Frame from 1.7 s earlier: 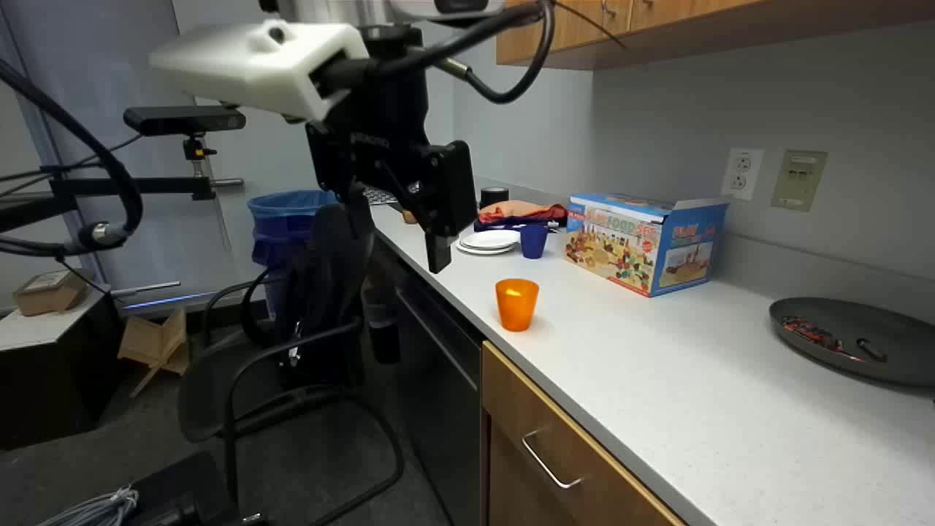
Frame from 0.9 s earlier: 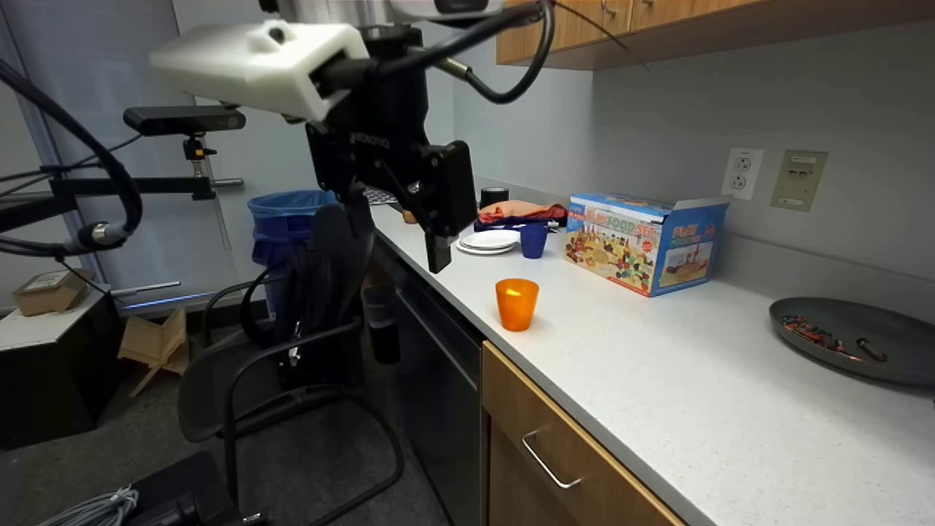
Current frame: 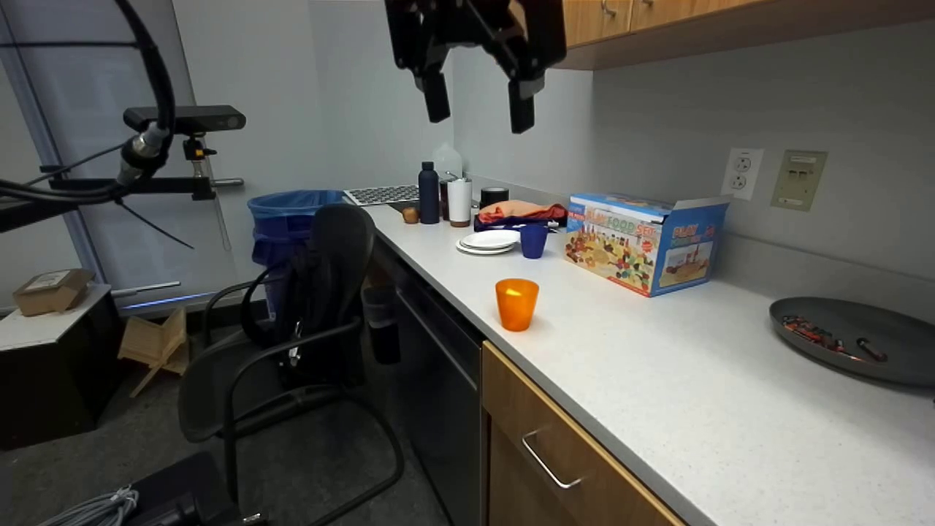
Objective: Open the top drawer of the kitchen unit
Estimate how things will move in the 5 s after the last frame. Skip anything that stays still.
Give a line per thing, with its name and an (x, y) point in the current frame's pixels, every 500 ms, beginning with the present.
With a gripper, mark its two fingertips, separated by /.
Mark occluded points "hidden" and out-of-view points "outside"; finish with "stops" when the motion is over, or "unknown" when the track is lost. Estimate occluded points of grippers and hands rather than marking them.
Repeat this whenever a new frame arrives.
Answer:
gripper: (523, 131)/(446, 123) (540, 123)/(463, 117) (535, 256)/(471, 226) (517, 380)/(476, 335) (505, 428)/(481, 376) (505, 431)/(483, 378) (511, 495)/(500, 430) (512, 524)/(511, 458) (524, 517)/(533, 456) (525, 515)/(539, 457) (506, 507)/(523, 452)

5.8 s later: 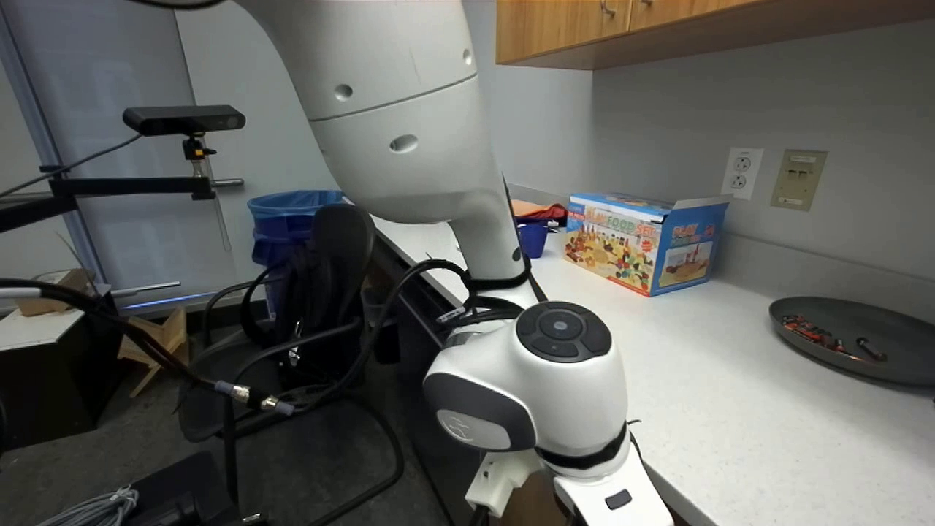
gripper: outside/(602, 509) outside/(603, 520) outside/(579, 501) (525, 525)/(535, 462) (529, 510)/(540, 449) (540, 511)/(553, 448) (544, 524)/(560, 461) outside/(561, 469) outside/(562, 469) outside/(566, 480) outside/(554, 487)

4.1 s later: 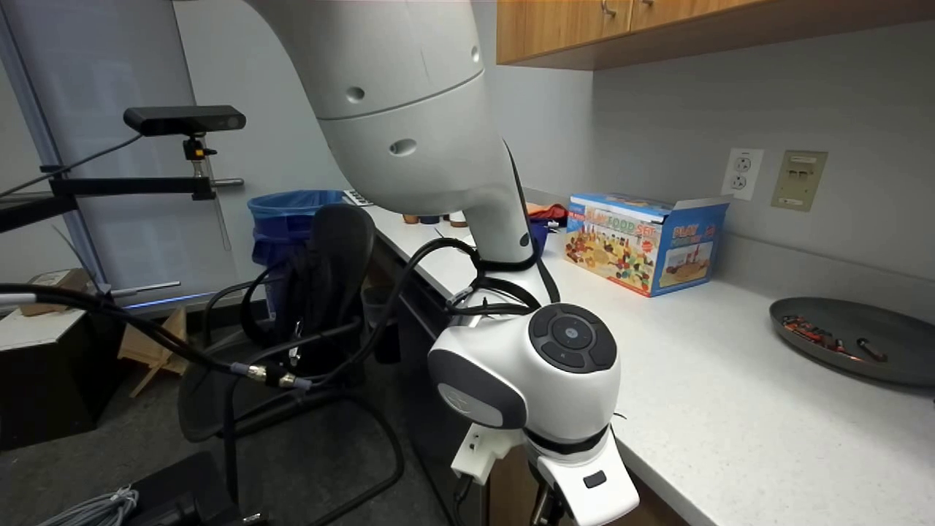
wooden drawer with metal handle: (561, 451) (560, 452) (560, 453) (544, 458) (535, 460) stops
gripper: outside/(562, 470) outside/(563, 482) outside/(549, 490) outside/(512, 518) outside outside outside/(522, 493) (538, 471)/(509, 413) (551, 469)/(519, 418) (562, 467)/(527, 421) (564, 476)/(529, 428)

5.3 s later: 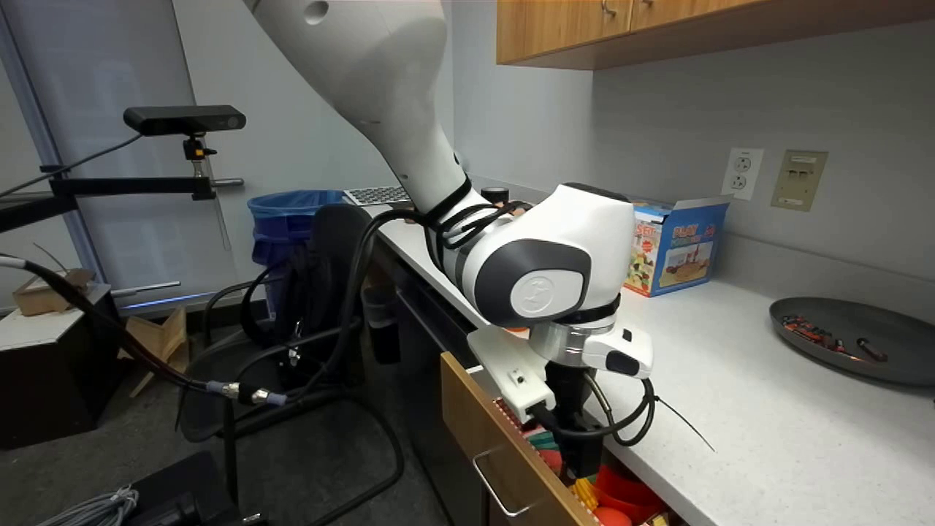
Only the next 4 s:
wooden drawer with metal handle: (535, 460) (532, 460) (516, 460) (494, 460) (483, 461) stops
gripper: (565, 483)/(530, 433) (561, 503)/(527, 449) outside/(490, 475) outside/(434, 521) outside outside/(405, 525) (448, 513)/(422, 447) (443, 447)/(414, 392) (435, 427)/(410, 371)

